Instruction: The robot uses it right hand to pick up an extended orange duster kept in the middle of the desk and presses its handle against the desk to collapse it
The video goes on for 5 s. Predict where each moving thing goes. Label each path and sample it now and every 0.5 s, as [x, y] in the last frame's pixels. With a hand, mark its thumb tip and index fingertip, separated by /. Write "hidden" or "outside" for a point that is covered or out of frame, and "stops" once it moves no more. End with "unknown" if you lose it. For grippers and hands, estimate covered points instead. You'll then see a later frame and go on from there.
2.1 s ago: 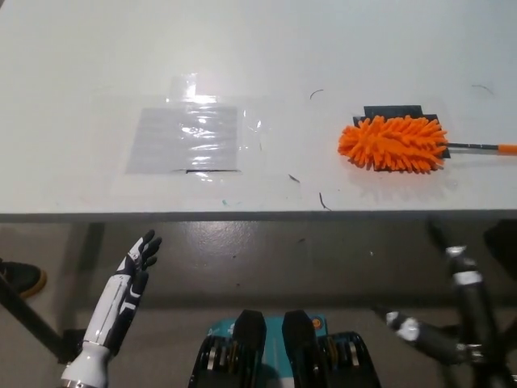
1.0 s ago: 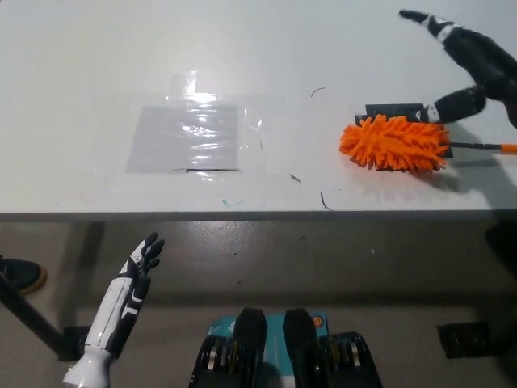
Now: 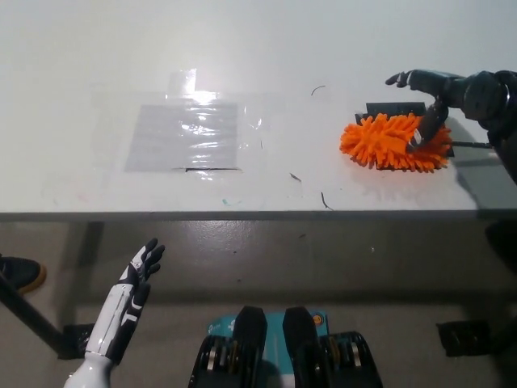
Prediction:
orange duster: [412, 145] [412, 145] [412, 145] [411, 137] [406, 101] [412, 58] hidden [400, 6] [390, 15] [388, 22] [398, 33]
right robot hand: [408, 150]/[385, 82] [399, 150]/[377, 85] [406, 169]/[391, 108] [400, 160]/[395, 105] [391, 121]/[404, 79] [400, 73]/[424, 41] [426, 13]/[454, 6] [395, 0]/[428, 0] [370, 0]/[413, 0] [365, 4]/[416, 1] [376, 22]/[426, 16]

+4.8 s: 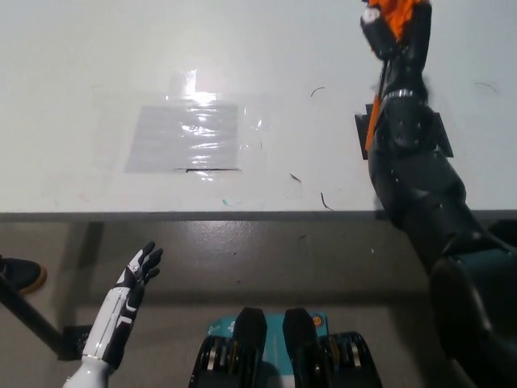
orange duster: [389, 24] [412, 47] [387, 47] [360, 57] [393, 69] [393, 65] [391, 66] [389, 66] [389, 66] [388, 67] [383, 70]
left robot hand: [141, 285]/[153, 242] [141, 285]/[153, 242] [141, 285]/[153, 242] [141, 285]/[153, 242] [124, 361]/[137, 319] [127, 344]/[138, 302] [144, 318]/[140, 282] [151, 301]/[141, 268] [151, 287]/[143, 256] [152, 257]/[149, 227] [149, 229]/[160, 190]
right robot hand: [367, 10]/[421, 2] [390, 40]/[435, 38] [363, 51]/[409, 41] [341, 73]/[381, 49] [393, 133]/[417, 112] [393, 123]/[418, 102] [400, 77]/[423, 32] [421, 58]/[431, 0] [432, 114]/[427, 37] [399, 244]/[413, 148] [347, 302]/[377, 199]

